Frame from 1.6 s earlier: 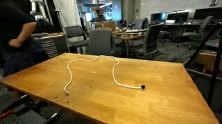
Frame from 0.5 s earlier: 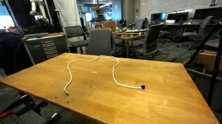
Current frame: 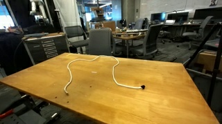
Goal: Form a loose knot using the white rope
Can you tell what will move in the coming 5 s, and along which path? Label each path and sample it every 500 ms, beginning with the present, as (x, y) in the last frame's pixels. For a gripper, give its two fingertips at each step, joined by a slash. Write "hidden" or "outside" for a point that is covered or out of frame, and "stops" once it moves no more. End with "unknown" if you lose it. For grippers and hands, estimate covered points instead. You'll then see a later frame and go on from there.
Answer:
gripper: outside outside/(94, 2) (119, 28)/(102, 32) (122, 47)/(105, 52) (130, 53)/(113, 60) (131, 67)/(115, 76) (125, 77)/(106, 82) (123, 74)/(105, 79) (124, 72)/(110, 79) (123, 78)/(110, 85) (124, 83)/(117, 86)

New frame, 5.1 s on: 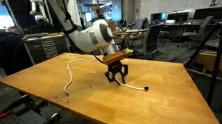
white rope: (99, 72) (96, 71) (91, 68) (83, 67) (72, 70) (62, 74) stops
gripper: (124, 83)/(119, 86) (114, 77)/(114, 77) (109, 60)/(109, 60) (79, 44)/(79, 44) (34, 42)/(33, 41) (36, 54)/(27, 52) (60, 62)/(43, 61) (65, 69)/(48, 70) (66, 82)/(48, 82) (72, 88)/(57, 87) (69, 80)/(55, 78)

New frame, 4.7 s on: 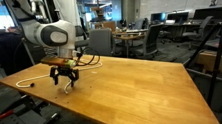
gripper: (72, 86)/(57, 84) (69, 74)/(55, 73) (67, 84)/(53, 84) (70, 92)/(57, 93) (71, 93)/(65, 93) (71, 86)/(71, 86) (76, 76)/(73, 76) (75, 75)/(63, 74) (74, 77)/(58, 76) (76, 85)/(60, 83) (74, 86)/(58, 86)

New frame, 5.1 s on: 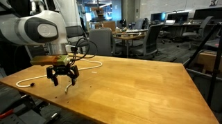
white rope: (63, 73) (63, 73) (63, 73) (63, 72) (62, 70) stops
gripper: (73, 85)/(57, 85) (69, 89)/(54, 90) (68, 92)/(59, 93) (68, 88)/(66, 88) (72, 65)/(70, 66) (65, 71)/(64, 71) (66, 69)/(65, 70) (71, 52)/(70, 52) (69, 51)/(67, 51) (70, 54)/(64, 54) (74, 63)/(63, 62)

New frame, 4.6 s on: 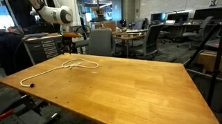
gripper: (70, 54)/(64, 54) (75, 64)/(63, 63) (81, 56)/(68, 54) (82, 49)/(68, 48) (91, 48)/(78, 49) (91, 49)/(79, 50) (81, 54)/(69, 56) (71, 63)/(61, 64) (73, 68)/(66, 69) (73, 68)/(71, 68) (75, 66)/(75, 66)

